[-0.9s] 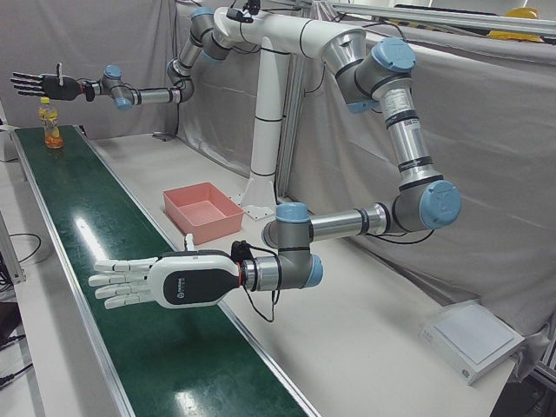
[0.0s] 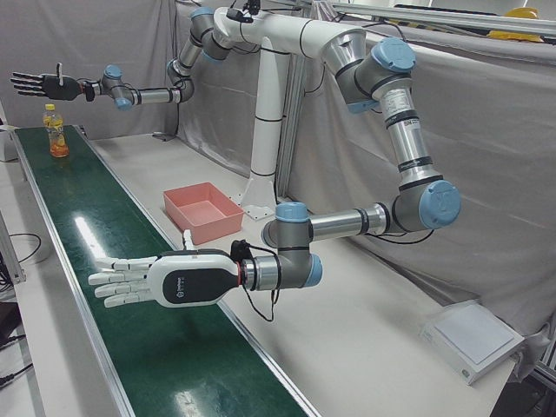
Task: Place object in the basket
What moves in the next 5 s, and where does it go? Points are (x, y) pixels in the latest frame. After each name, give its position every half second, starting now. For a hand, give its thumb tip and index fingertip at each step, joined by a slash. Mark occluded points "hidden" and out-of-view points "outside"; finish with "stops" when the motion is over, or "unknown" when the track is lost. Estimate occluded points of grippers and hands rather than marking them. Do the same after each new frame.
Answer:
yellow-capped drink bottle: (56, 132) (59, 137) (62, 142) (66, 147) (69, 153) (74, 159) (78, 166) (83, 173) (87, 179) (93, 187) (98, 195)
right robot hand: (187, 232)/(96, 262) (186, 231)/(94, 260) (185, 230)/(92, 259) (185, 227)/(92, 259) (185, 225)/(92, 259) (183, 227)/(91, 261) (181, 229)/(90, 264) (179, 234)/(86, 273) (176, 232)/(83, 272) (172, 228)/(78, 264) (165, 222)/(72, 254)

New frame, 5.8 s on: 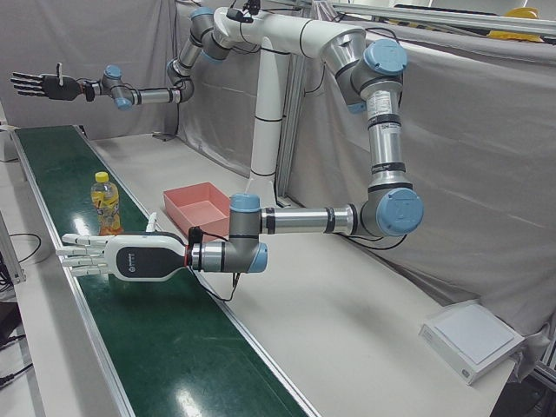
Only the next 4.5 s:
yellow-capped drink bottle: (107, 208) (114, 220) (121, 232) (129, 223) (136, 204) (145, 187) (165, 179) (186, 170) (194, 166) (196, 186)
right robot hand: (154, 214)/(63, 237) (153, 211)/(64, 230) (152, 208)/(66, 222) (154, 197)/(82, 205) (157, 181)/(105, 183) (161, 167)/(128, 163) (179, 161)/(151, 157) (196, 155)/(174, 151) (204, 152)/(181, 148) (213, 148)/(178, 143)

